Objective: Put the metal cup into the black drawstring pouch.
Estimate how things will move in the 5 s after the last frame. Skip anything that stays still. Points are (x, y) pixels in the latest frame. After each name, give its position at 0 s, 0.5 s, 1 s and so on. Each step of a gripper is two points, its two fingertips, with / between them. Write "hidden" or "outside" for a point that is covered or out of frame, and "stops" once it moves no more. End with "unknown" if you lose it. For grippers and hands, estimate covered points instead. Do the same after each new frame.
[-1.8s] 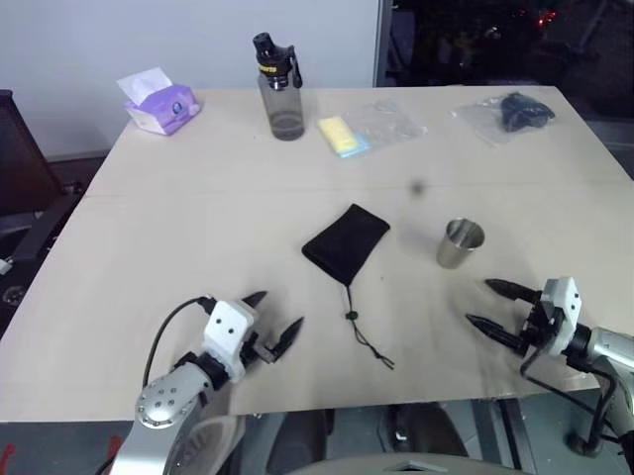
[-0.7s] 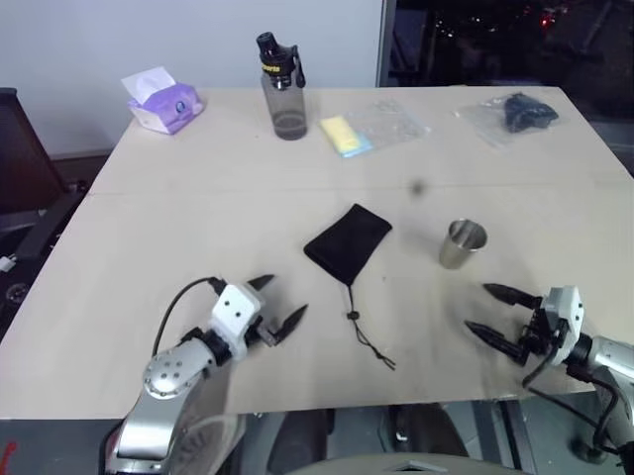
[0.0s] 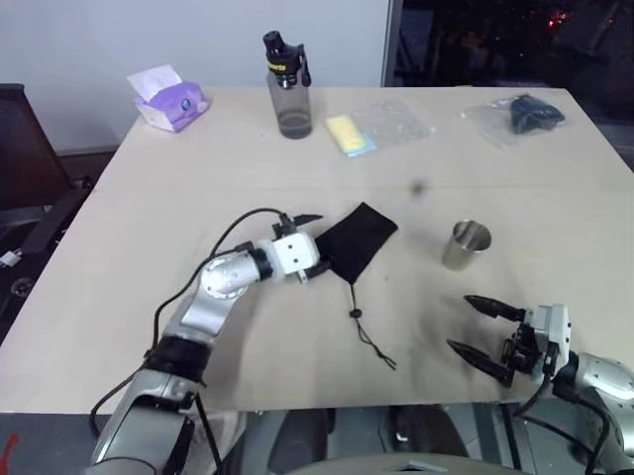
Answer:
black drawstring pouch: (355, 242) (367, 233) (381, 233) (382, 226) (391, 213) (401, 196) (388, 182) (376, 190) (365, 187) (368, 184) (375, 174)
metal cup: (460, 243) (460, 243) (463, 242) (479, 257) (479, 217) (443, 212) (433, 210) (441, 195) (424, 211) (414, 212) (414, 197)
left gripper: (323, 217)/(339, 257) (350, 236)/(353, 247) (372, 229)/(375, 235) (375, 217)/(379, 223) (385, 203)/(389, 208) (396, 192)/(400, 197) (404, 190)/(408, 195) (403, 191)/(407, 196) (407, 177)/(411, 182) (409, 185)/(413, 190) (413, 190)/(417, 195)
right gripper: (464, 296)/(446, 340) (463, 294)/(444, 337) (477, 216)/(442, 258) (471, 250)/(458, 270) (458, 219)/(453, 229) (424, 217)/(419, 227) (413, 213)/(408, 224) (416, 195)/(411, 205) (401, 214)/(395, 225) (396, 218)/(390, 229) (401, 207)/(395, 217)

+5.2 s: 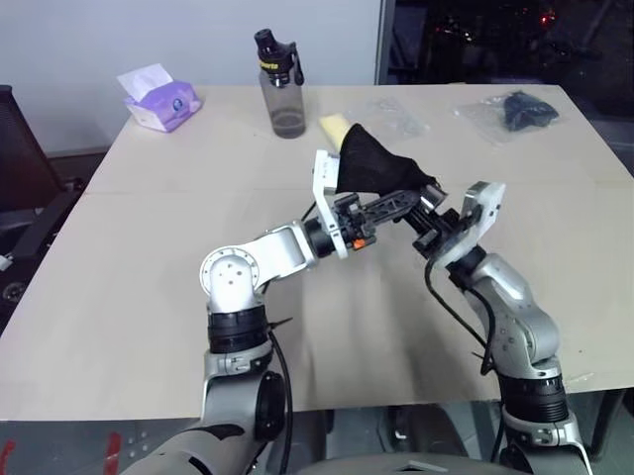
black drawstring pouch: (378, 168) (366, 196) (374, 174) (375, 194) (377, 212) (378, 217) (378, 215) (376, 213) (373, 212) (374, 213) (385, 213)
metal cup: (417, 187) (391, 206) (397, 190) (397, 209) (398, 214) (401, 217) (400, 222) (400, 223) (398, 223) (398, 222) (402, 219)
left gripper: (415, 192)/(419, 197) (409, 185)/(415, 189) (412, 186)/(416, 192) (419, 187)/(425, 191) (416, 191)/(421, 196) (412, 192)/(418, 197) (409, 193)/(414, 198) (404, 190)/(410, 195) (397, 188)/(403, 192) (392, 189)/(398, 194) (389, 199)/(395, 203)
right gripper: (406, 198)/(399, 208) (380, 215)/(374, 226) (389, 193)/(382, 203) (380, 215)/(374, 226) (379, 206)/(372, 217) (385, 209)/(368, 248) (387, 212)/(363, 262) (397, 209)/(373, 256) (405, 204)/(386, 237) (426, 187)/(415, 212) (455, 129)/(448, 134)

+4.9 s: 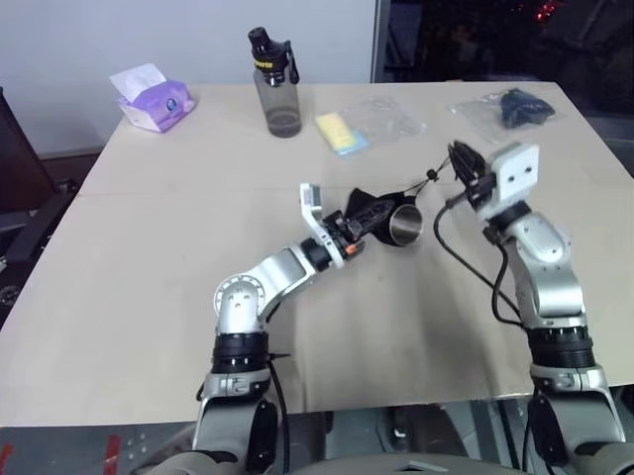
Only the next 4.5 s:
black drawstring pouch: (379, 215) (409, 206) (412, 205) (412, 203) (406, 200) (404, 200) (390, 187) (425, 199) (438, 233) (432, 263)
metal cup: (399, 222) (413, 210) (415, 210) (412, 208) (408, 205) (406, 204) hidden hidden hidden hidden
left gripper: (389, 199)/(395, 204) (389, 197)/(394, 202) (355, 199)/(369, 203) (331, 166)/(350, 180) (389, 140)/(403, 179) (403, 133)/(411, 148) (408, 137)/(416, 147) (386, 154)/(415, 182) (289, 149)/(322, 177) (269, 275)/(298, 305)
right gripper: (456, 141)/(449, 145) (450, 81)/(443, 87) (445, 79)/(438, 85) (429, 84)/(422, 91) (393, 101)/(387, 108) (386, 100)/(381, 108) outside (426, 2)/(415, 12) (450, 130)/(416, 169) (526, 291)/(511, 328)

